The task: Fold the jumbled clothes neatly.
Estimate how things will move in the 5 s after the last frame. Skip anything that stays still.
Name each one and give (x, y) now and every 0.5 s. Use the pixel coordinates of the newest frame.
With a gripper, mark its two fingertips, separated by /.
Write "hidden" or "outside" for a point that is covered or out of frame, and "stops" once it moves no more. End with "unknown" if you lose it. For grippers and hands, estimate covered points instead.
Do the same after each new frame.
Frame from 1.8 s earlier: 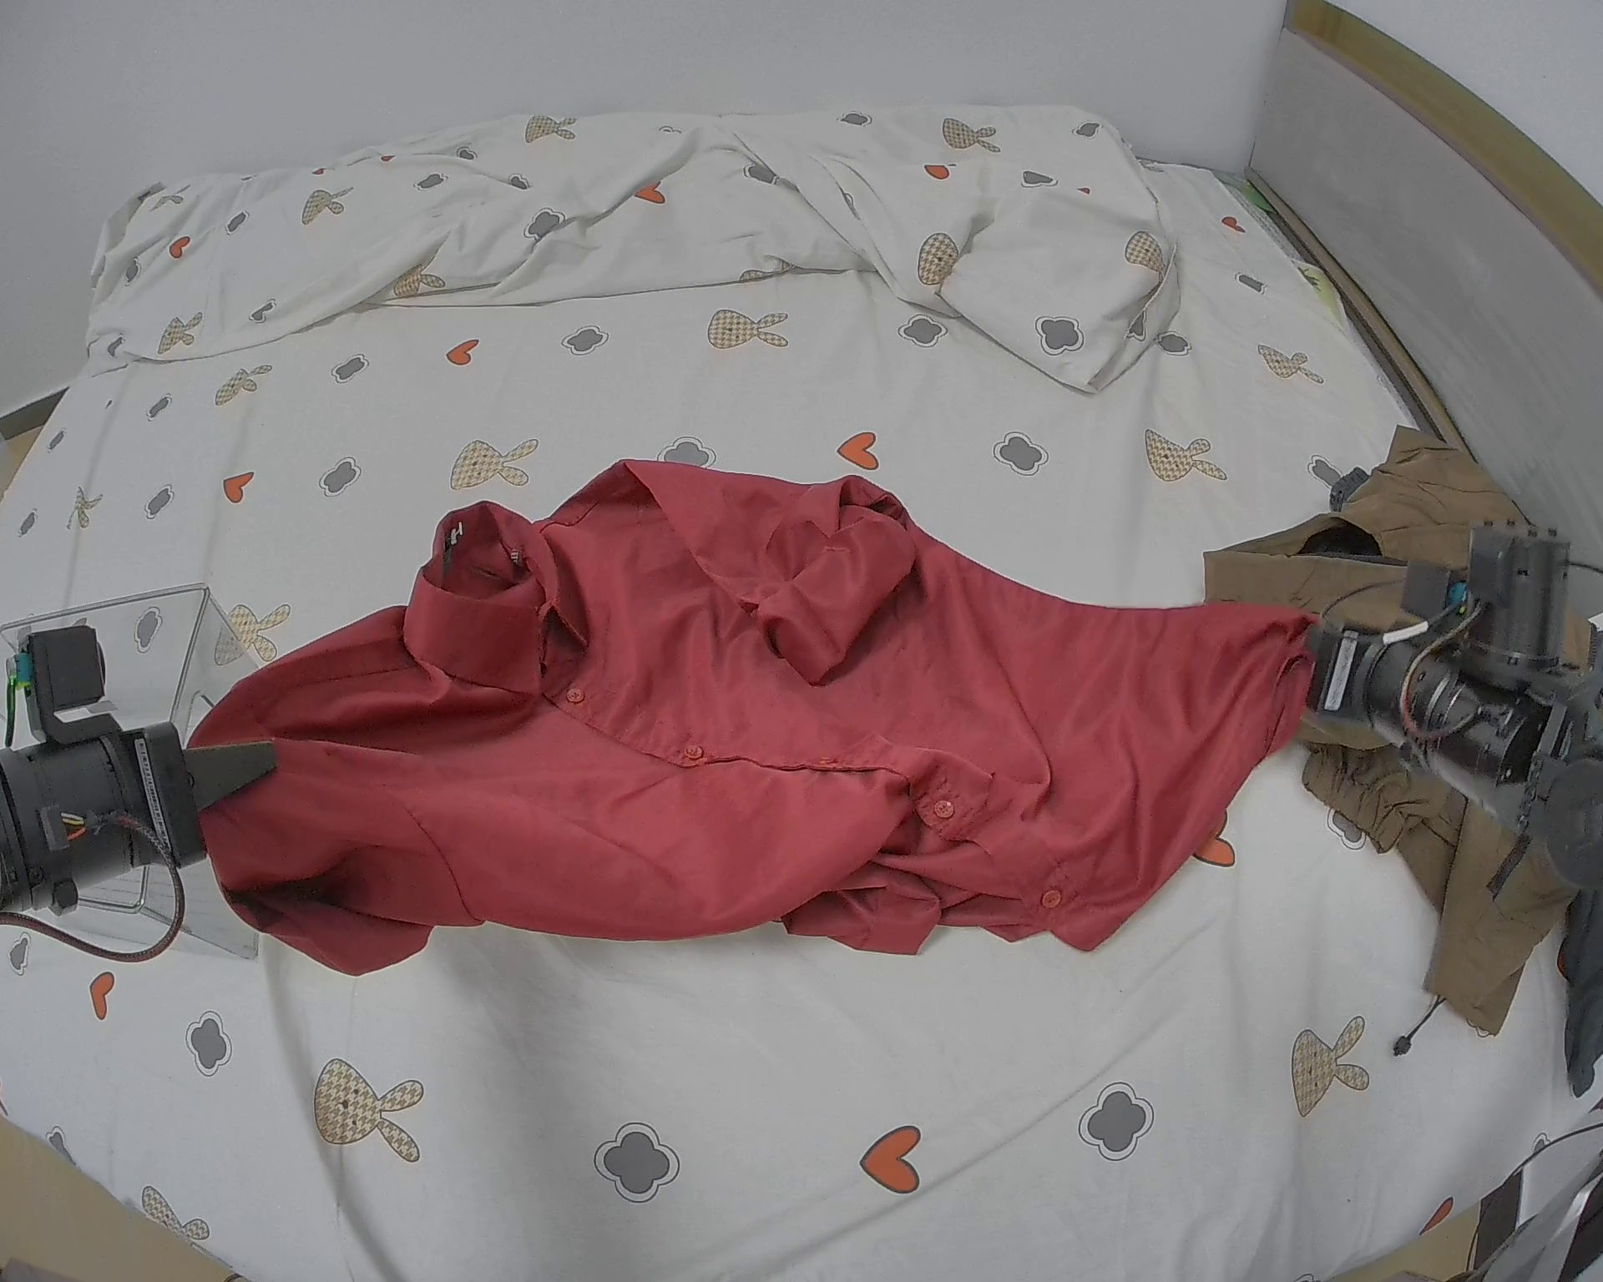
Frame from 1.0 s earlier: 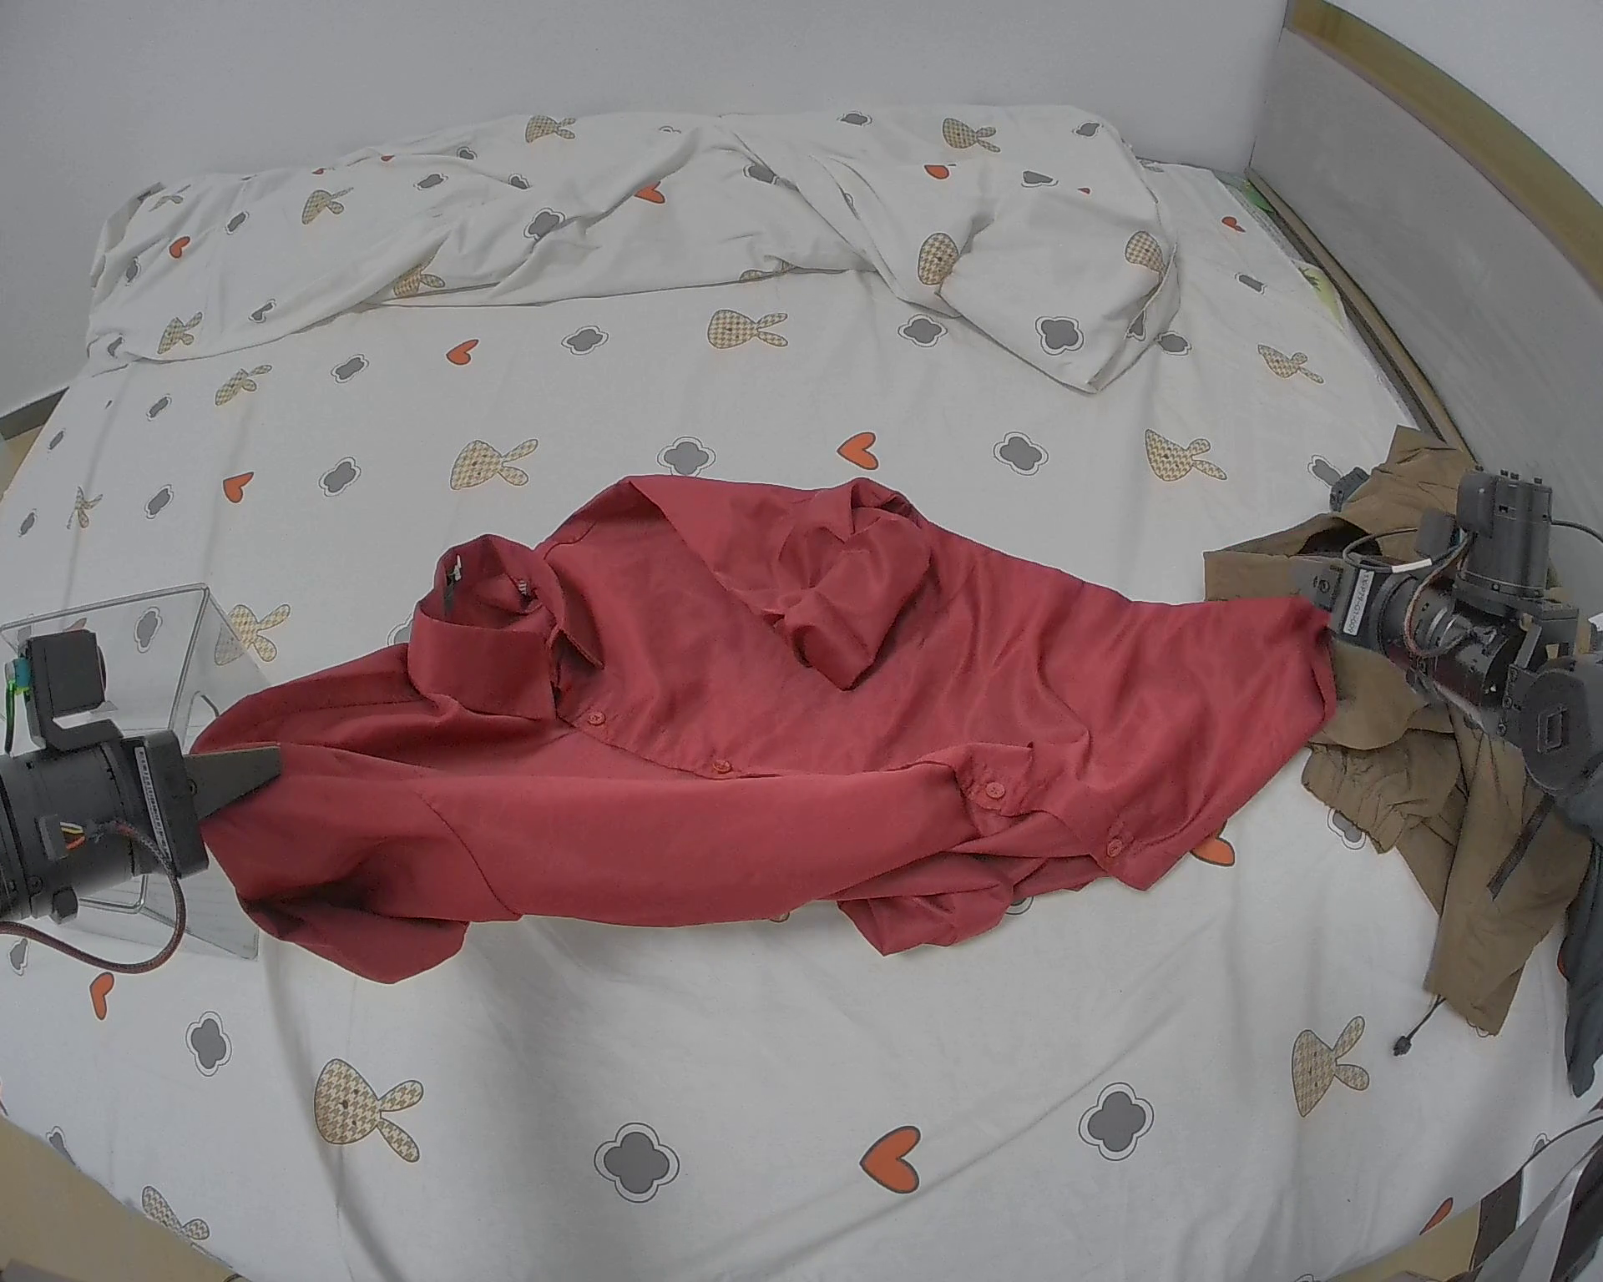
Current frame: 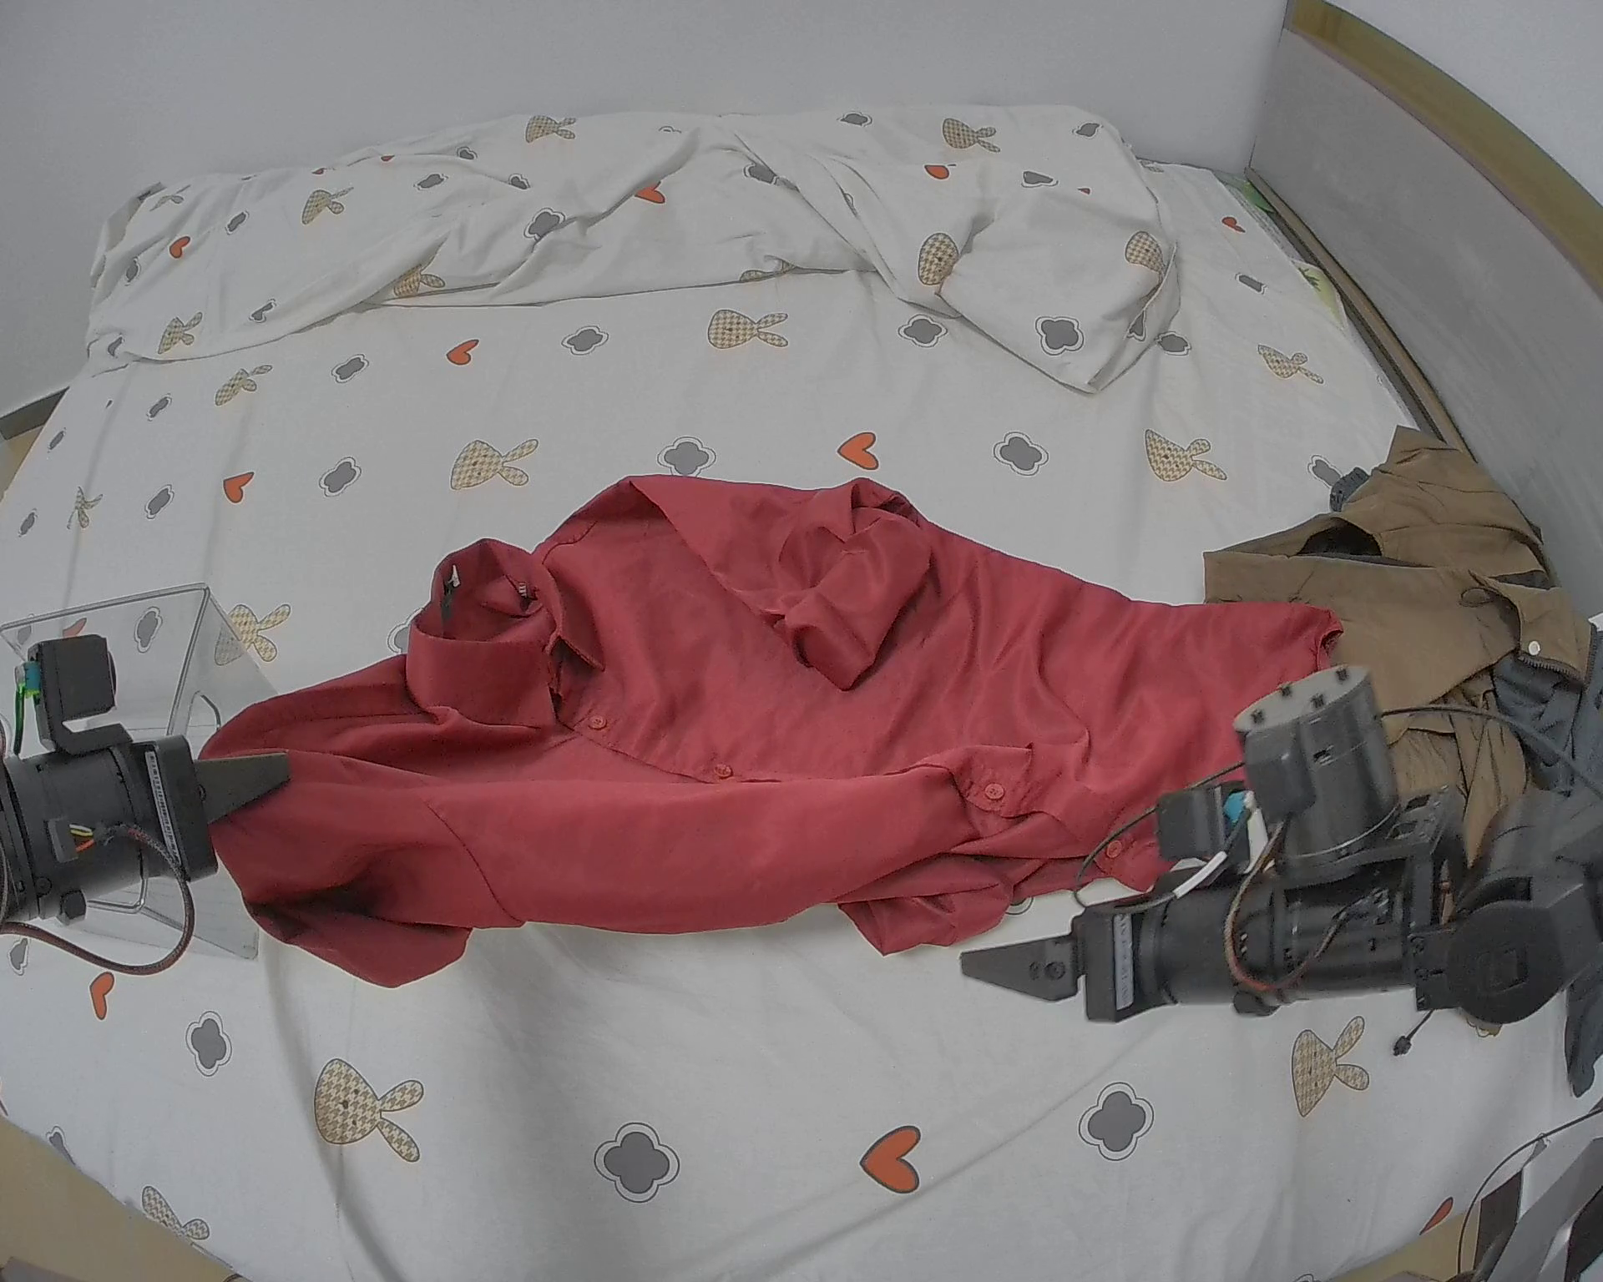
red button-up shirt: (756, 729) (756, 724) (756, 725) (766, 742) (789, 779) (817, 825) (832, 851) stops
robot's left gripper: (290, 753)/(293, 752) (266, 723)/(270, 722) (270, 731)/(274, 731) (275, 737)/(279, 736) (258, 747)/(262, 747) (260, 848)/(264, 848) (264, 894)/(269, 895) (236, 873)/(295, 888) (175, 754)/(283, 752) (218, 717)/(286, 707) (217, 723)/(284, 716)
robot's right gripper: (967, 950)/(1089, 925) (916, 944)/(1039, 921) (968, 902)/(975, 900) (1104, 909)/(1111, 907) (1359, 999)/(1364, 997) (1300, 1138)/(1341, 1097) (1283, 1155)/(1361, 1083) (1282, 1139)/(1362, 1076) (1205, 1062)/(1292, 1026) (1122, 1165)/(1199, 1127) (1083, 1202)/(1160, 1156)

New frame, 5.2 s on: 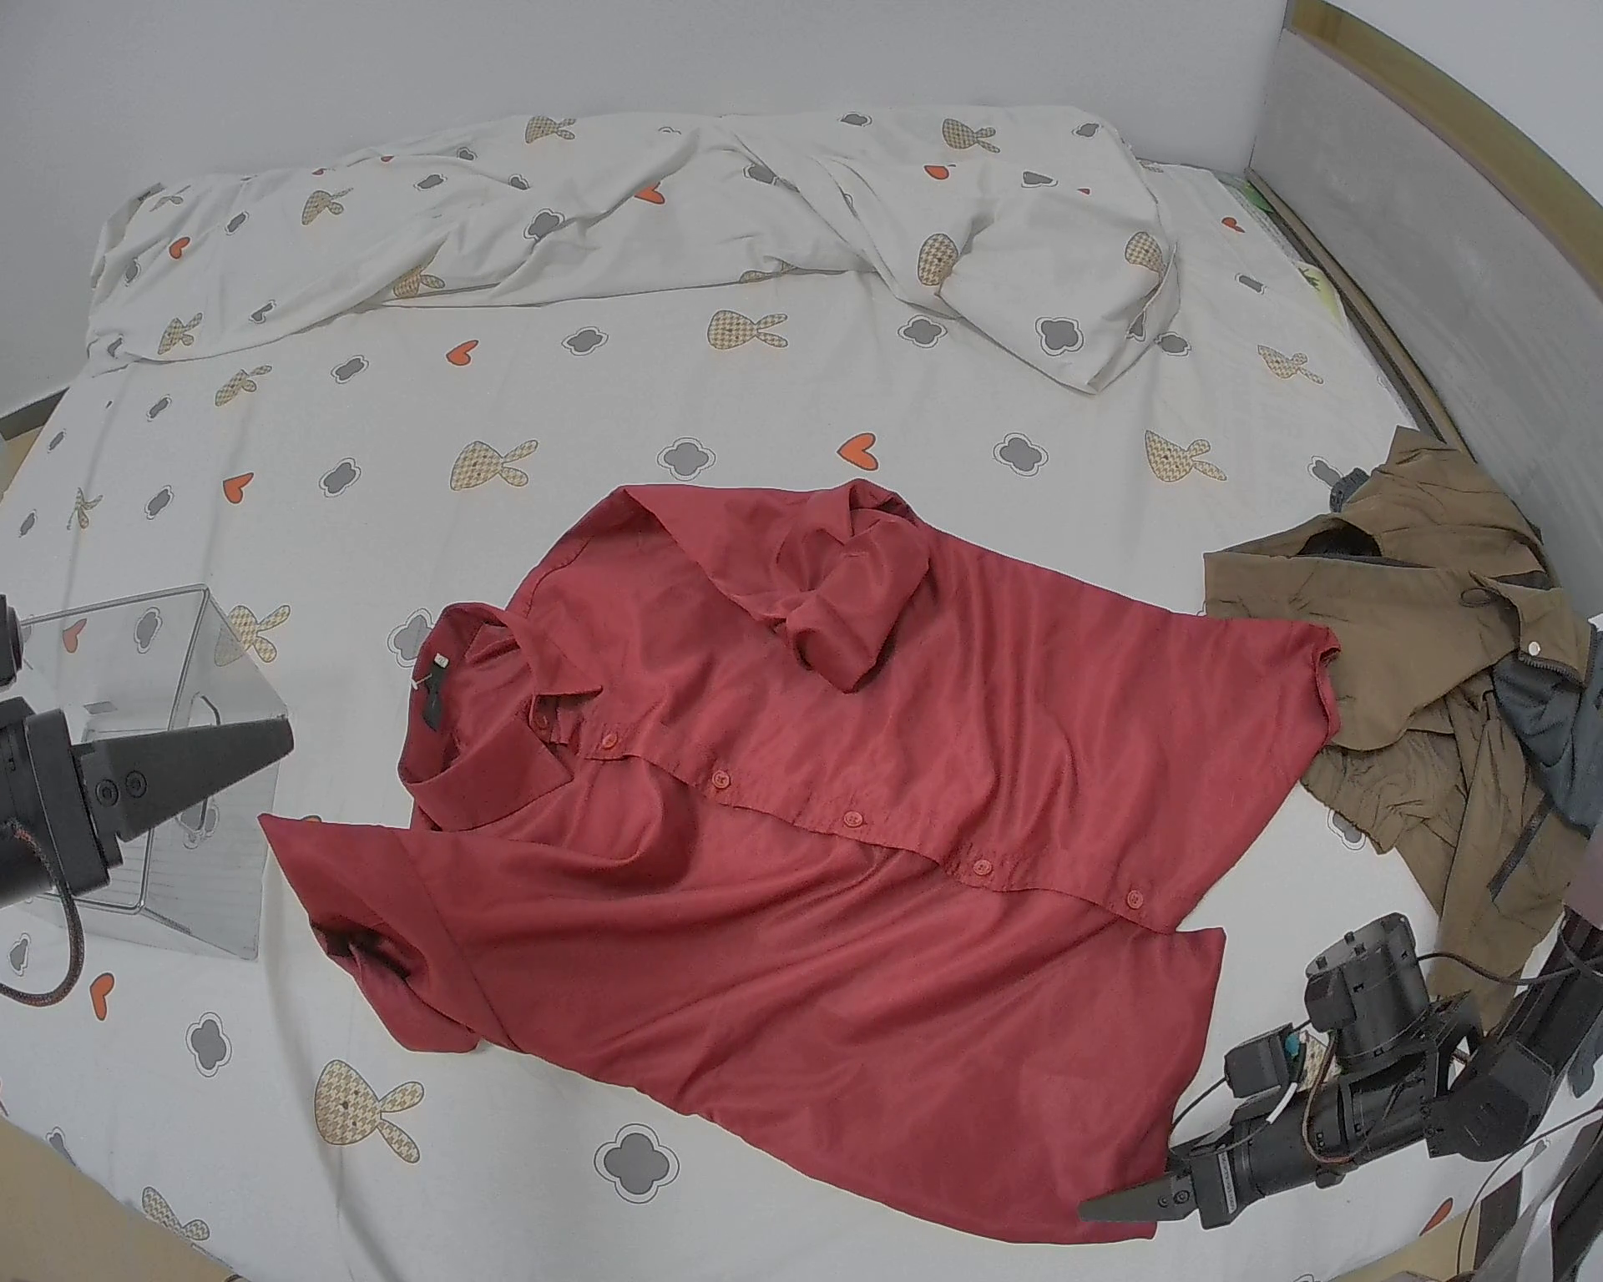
red button-up shirt: (837, 851) (849, 865) (862, 879) (863, 868) (858, 875) (857, 876) (857, 876) (857, 876) (857, 876) (867, 868) (891, 834)
robot's left gripper: (218, 725)/(284, 718) (228, 740)/(297, 737) (247, 752)/(320, 751) (264, 771)/(351, 772) (265, 784)/(355, 787) stops
robot's right gripper: (1079, 1211)/(1144, 1169) (1146, 1202)/(1151, 1198) (1300, 1226)/(1304, 1224) (1349, 1122)/(1353, 1120) (1322, 1093)/(1387, 1076) (1359, 912)/(1419, 921) (1304, 698)/(1368, 723) (1269, 661)/(1338, 687) (1267, 644)/(1308, 660) (1309, 606)/(1314, 607) (1370, 437)/(1375, 439)

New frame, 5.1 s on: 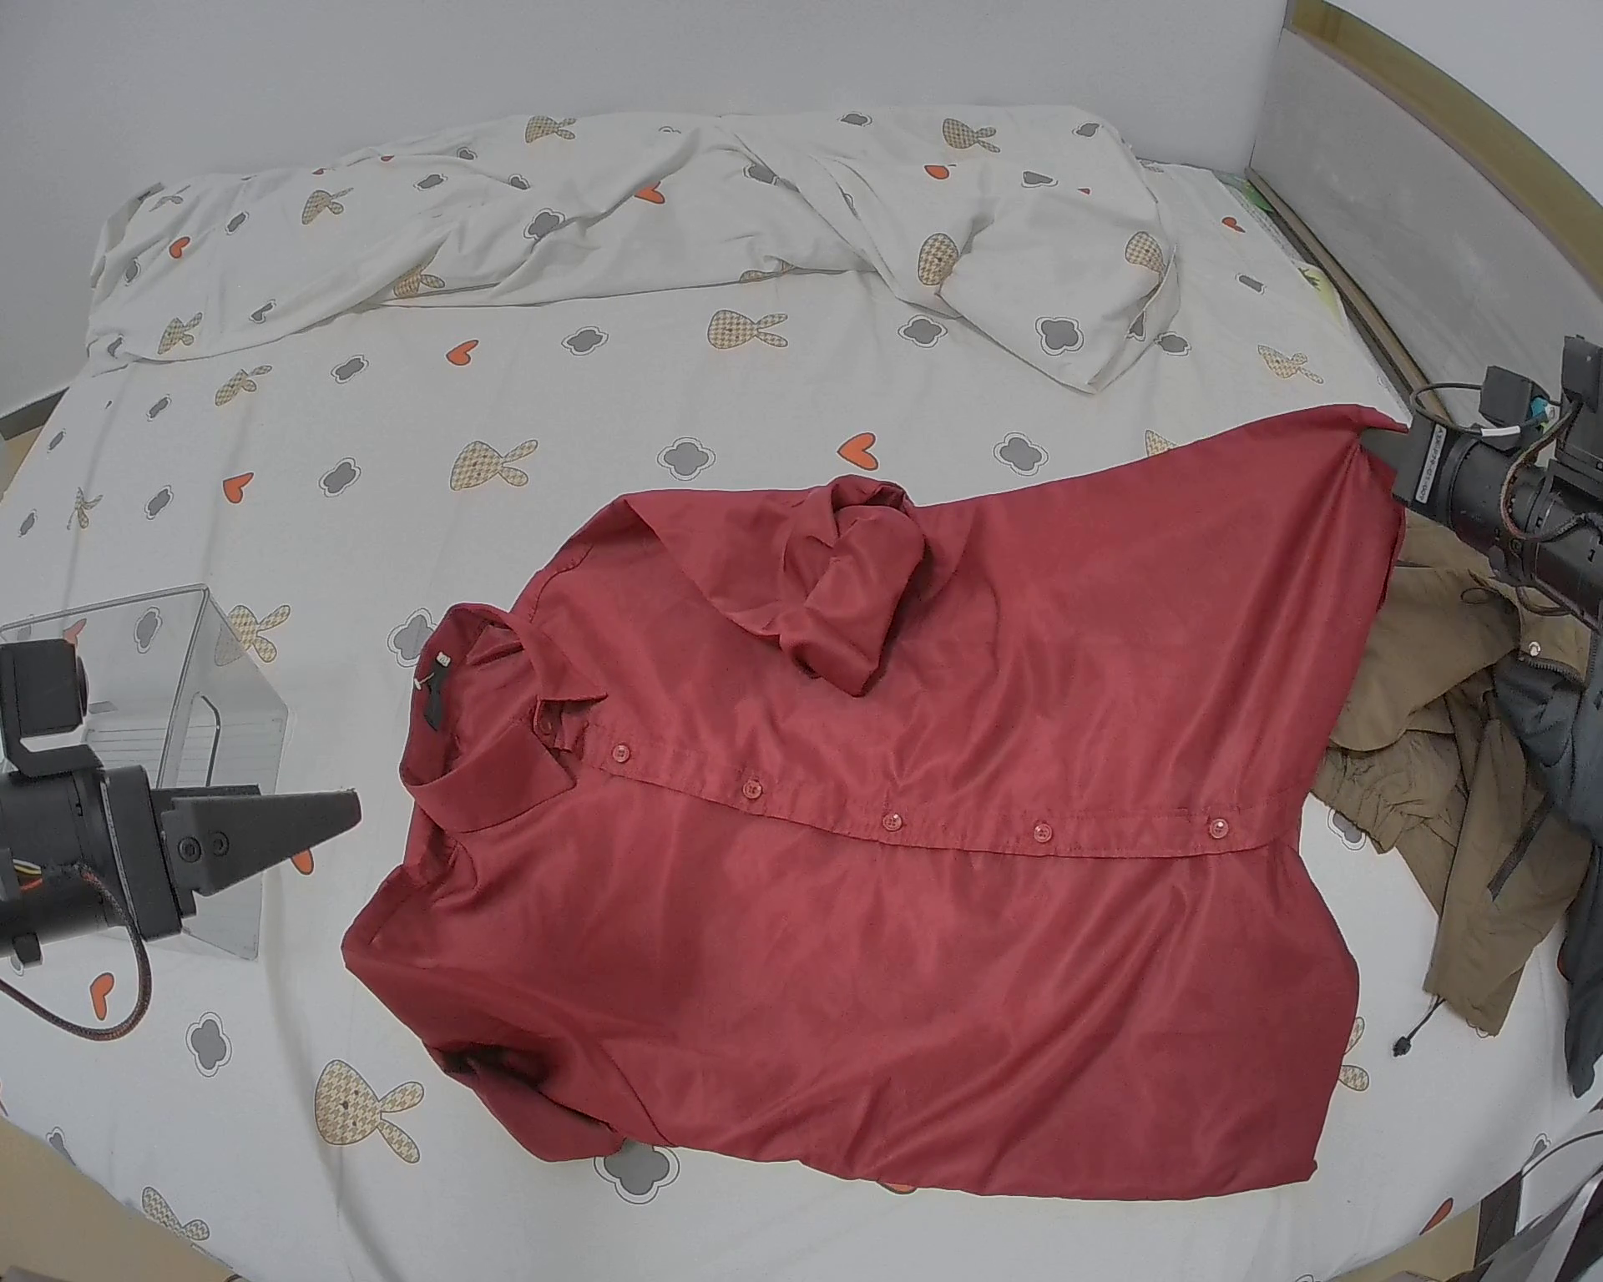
red button-up shirt: (897, 826) (884, 844) (882, 846) (882, 846) (882, 846) (880, 845) (866, 851) (846, 866) stops
robot's left gripper: (265, 785)/(354, 791) (266, 787)/(355, 794) (277, 833)/(374, 869) (368, 1102)/(481, 1196) (428, 1038)/(550, 1097) (467, 1039)/(567, 1082) (483, 1093)/(491, 1097) (430, 1211)/(438, 1217) (411, 1225)/(483, 1279) (391, 1058)/(525, 1146) (371, 826)/(509, 864)
robot's right gripper: (1371, 427)/(1376, 430) (1317, 485)/(1356, 502) (1357, 470)/(1440, 515) (1310, 603)/(1389, 631) (1336, 595)/(1408, 624) (1345, 590)/(1415, 619) (1342, 597)/(1413, 625) (1295, 666)/(1370, 678) (1230, 897)/(1316, 868) (1134, 1168)/(1243, 1051) (1142, 1248)/(1238, 1121)

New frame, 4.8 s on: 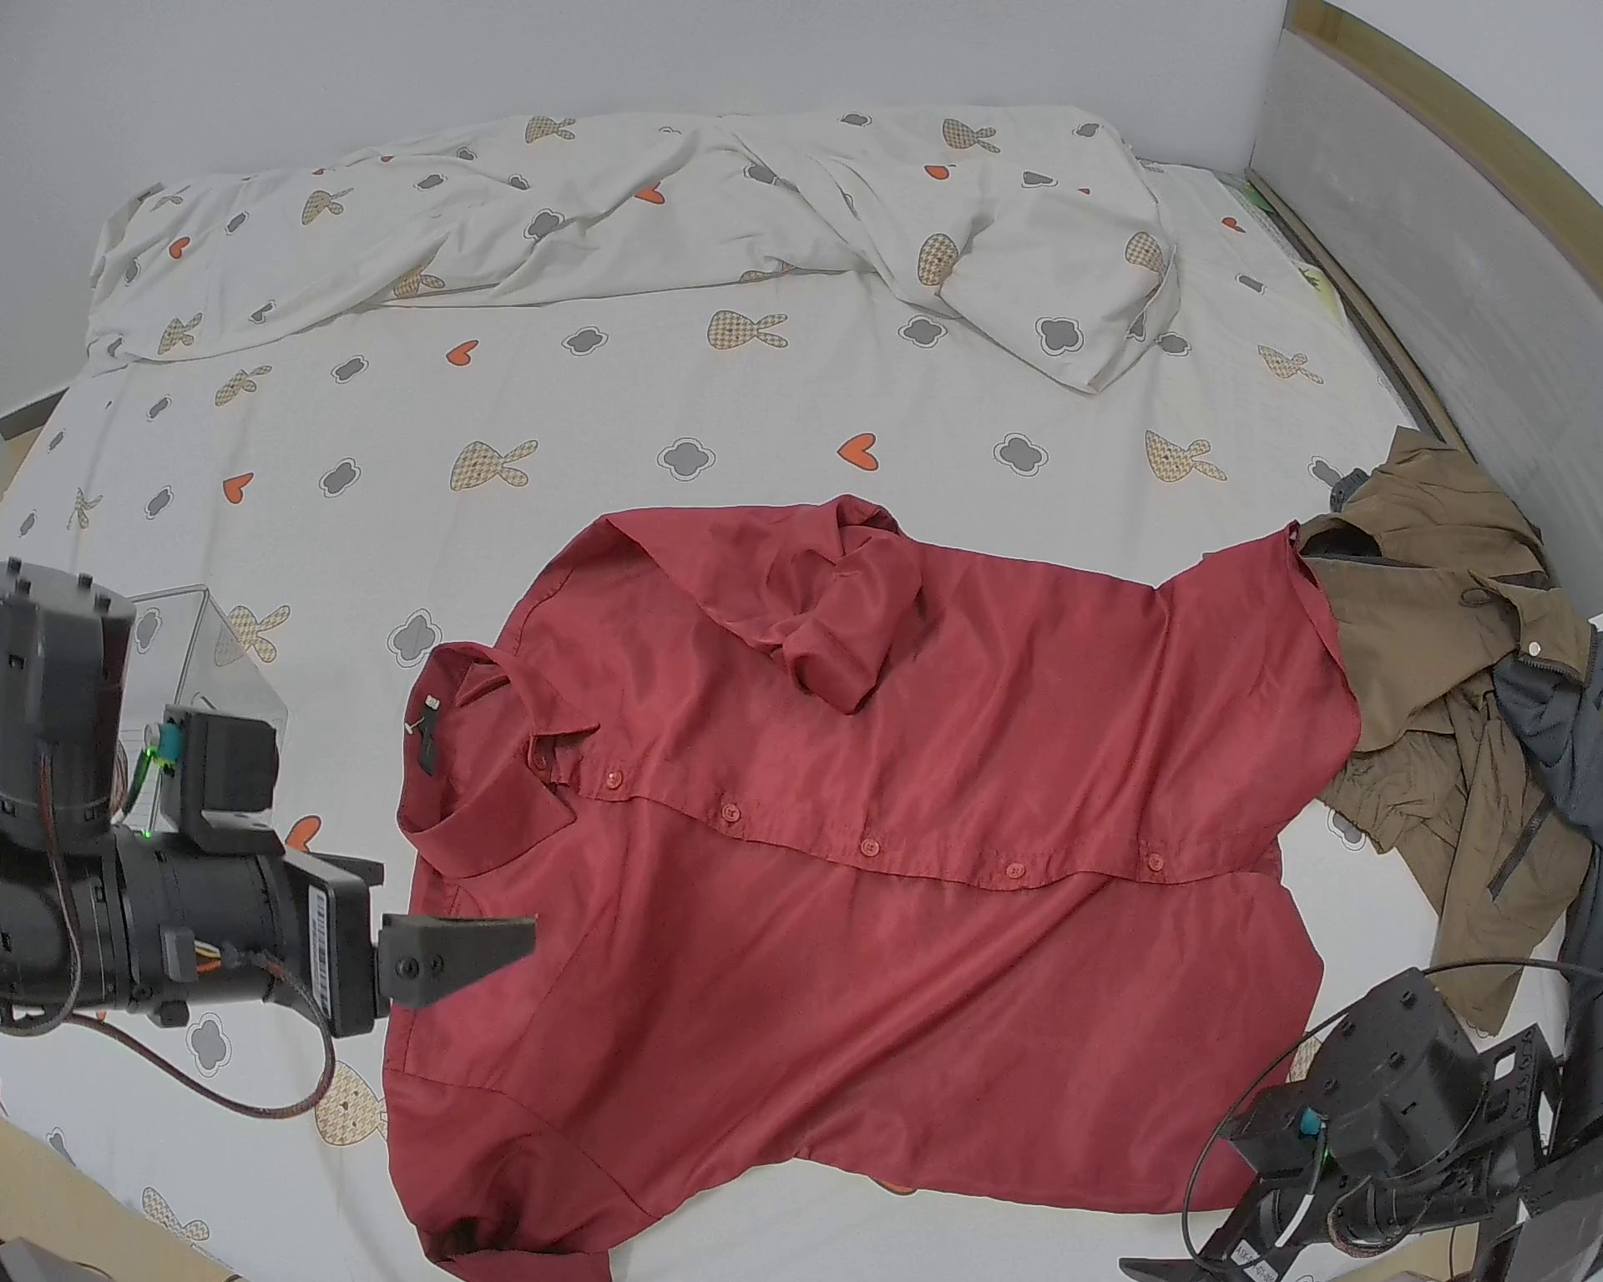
red button-up shirt: (849, 876) (849, 876) (849, 876) (862, 891) (874, 906) stops
robot's left gripper: (390, 865)/(532, 918) (361, 810)/(491, 845) (349, 802)/(477, 837) (337, 797)/(463, 832) (346, 809)/(474, 846) (357, 820)/(486, 858) (359, 820)/(488, 858) (429, 826)/(565, 856) (406, 1014)/(518, 1152) (453, 1175)/outside (438, 1117)/(579, 1194)
robot's right gripper: (1122, 1256)/(1222, 1125) (1158, 1241)/(1249, 1118) (1160, 1248)/(1234, 1147) (1220, 1202)/(1225, 1196) (1315, 1233)/(1319, 1226) (1330, 1236)/(1334, 1228) (1282, 1230)/(1370, 1097) (1268, 888)/(1375, 815) (1222, 930)/(1334, 865) (1203, 958)/(1316, 891) (1199, 976)/(1312, 909)

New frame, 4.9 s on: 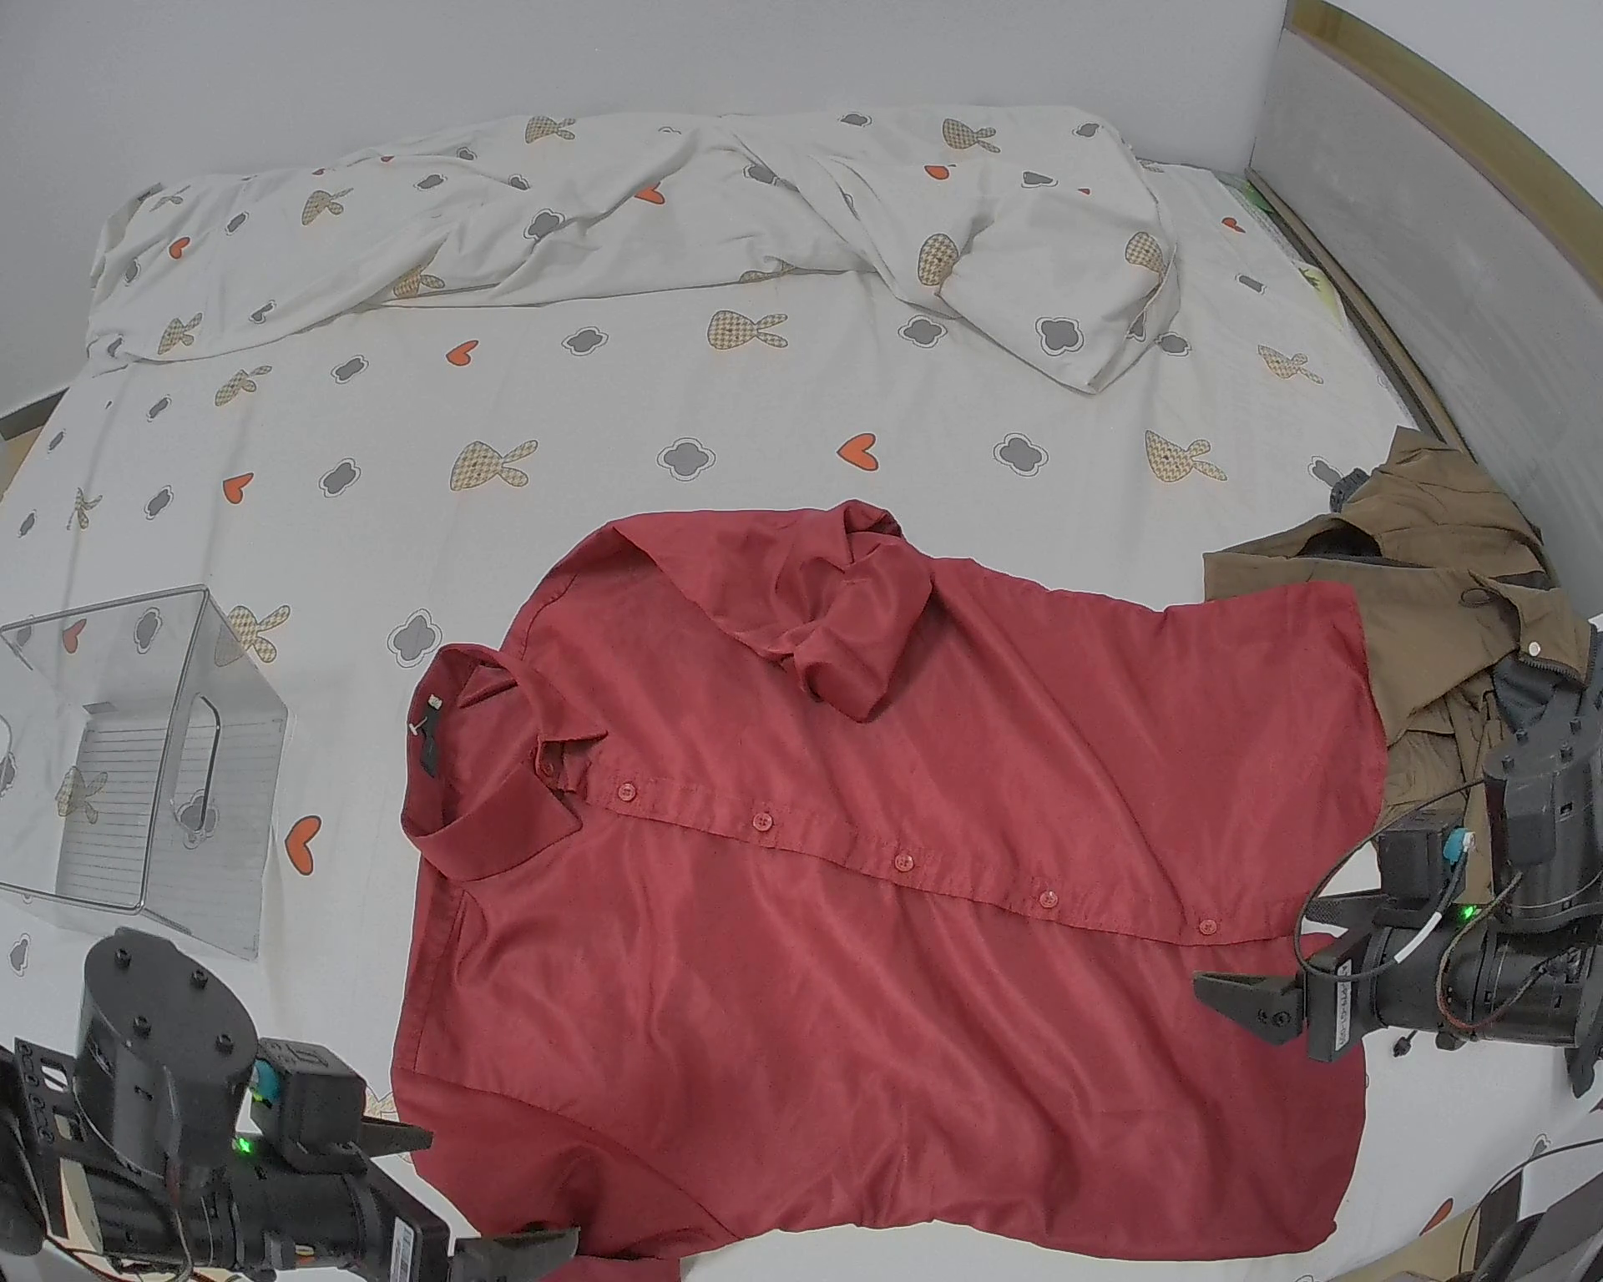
red button-up shirt: (882, 909) (880, 885) (879, 872) (879, 873) (879, 874) (879, 876) (879, 874) (880, 869) (881, 865) (880, 871) (884, 879)
robot's left gripper: (439, 1135)/(576, 1231) (439, 1096)/(581, 1166) (457, 1096)/(586, 1223) (478, 1157)/outside (552, 1238)/outside (588, 1273)/outside (555, 1180)/outside (571, 1129)/(624, 1271) (593, 1146)/(613, 1192) (604, 1184)/(610, 1197) outside
robot's right gripper: (1201, 973)/(1313, 906) (1198, 981)/(1311, 914) (1198, 980)/(1311, 916) (1197, 980)/(1310, 917) (1197, 980)/(1310, 917) (1195, 982)/(1308, 918) (1194, 984)/(1308, 919) (1195, 990)/(1308, 924) (1195, 995)/(1308, 928) (1157, 1136)/(1268, 1033) outside/(1241, 1182)

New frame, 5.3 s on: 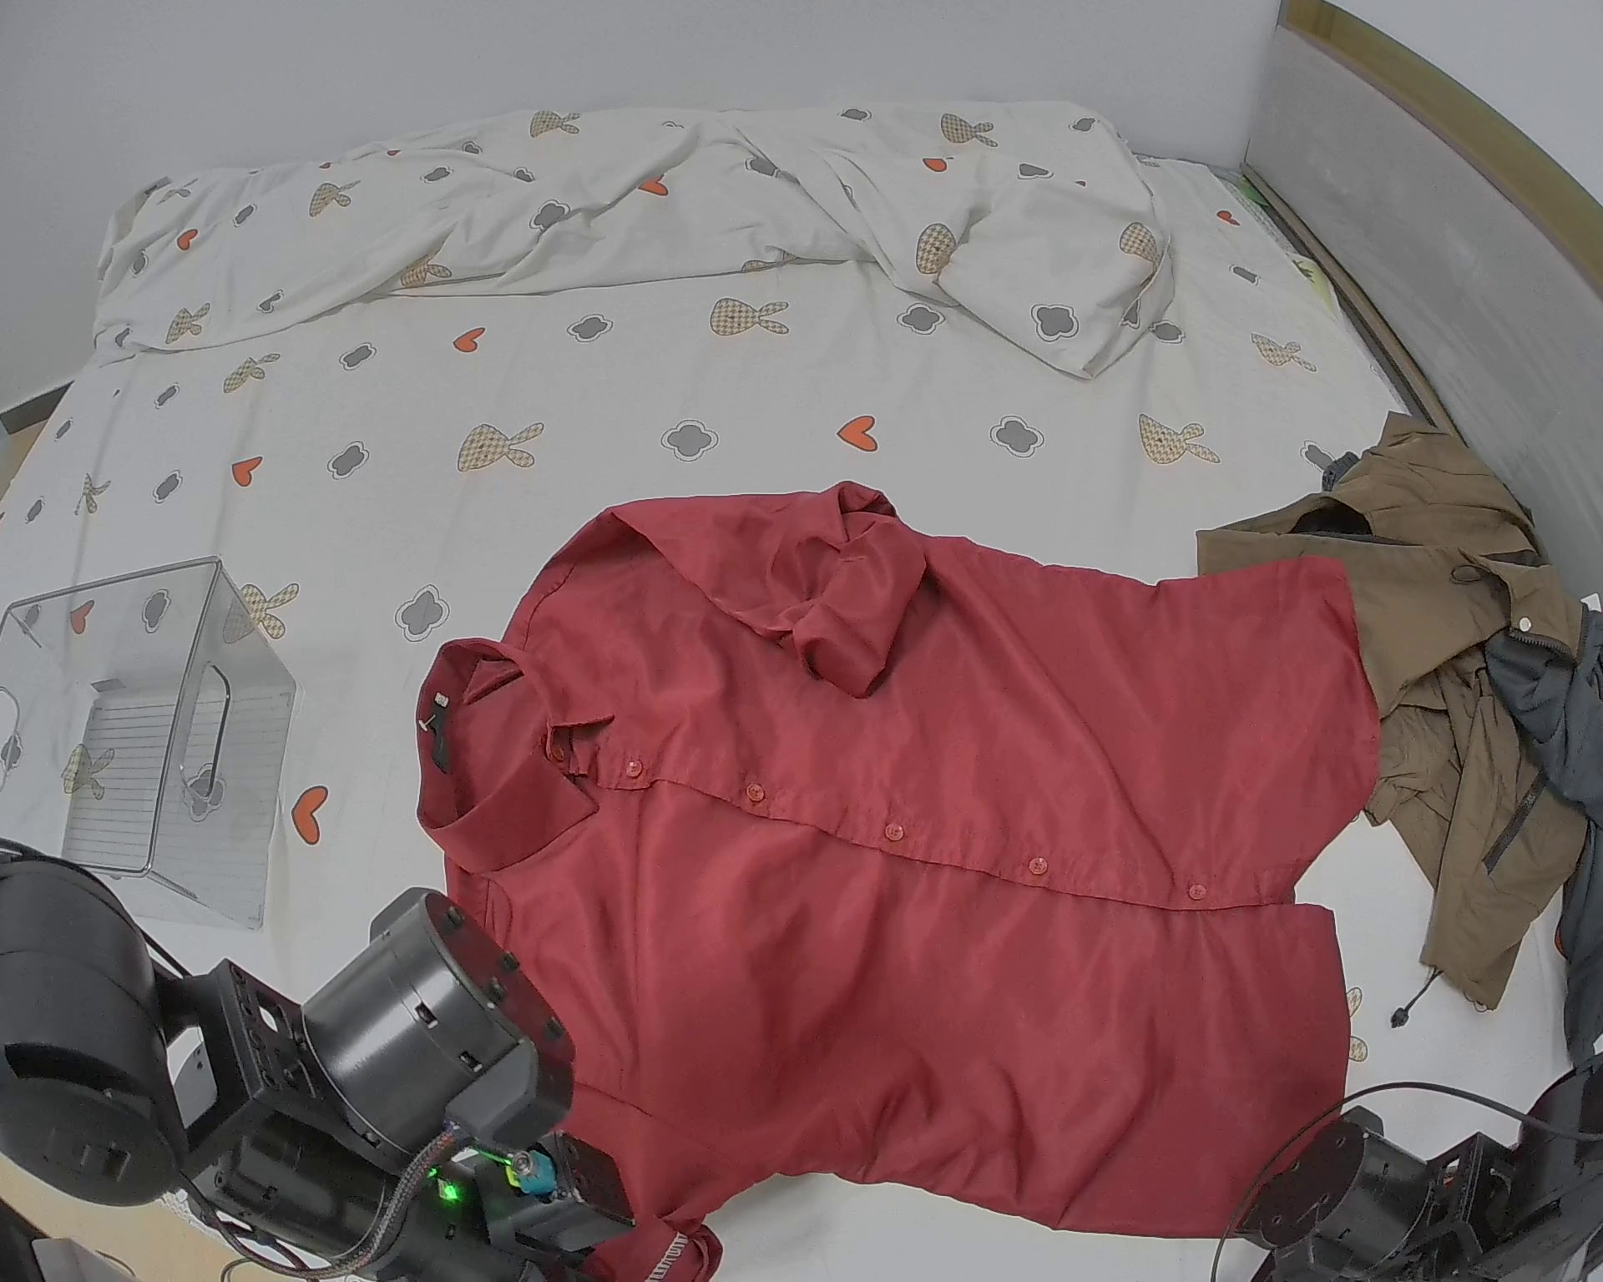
red button-up shirt: (889, 879) (889, 879) (887, 881) (887, 894) (888, 949) (889, 960) (886, 927) (884, 907) stops
robot's left gripper: (627, 1277)/outside (616, 1276)/outside outside outside outside outside (534, 1203)/(538, 1218) (545, 1129)/(549, 1143) (563, 1076)/(568, 1088) (577, 995)/(606, 1049) (504, 868)/(585, 995)
robot's right gripper: outside/(1267, 1181) (1213, 1267)/(1297, 1145) (1204, 1237)/(1273, 1145) (1268, 1207)/(1273, 1200) outside (1326, 1268)/(1330, 1259) (1349, 1110)/(1354, 1101) (1343, 1058)/(1349, 1051) (1364, 1029)/(1370, 1024) (1320, 992)/(1378, 946) (1312, 997)/(1416, 916)

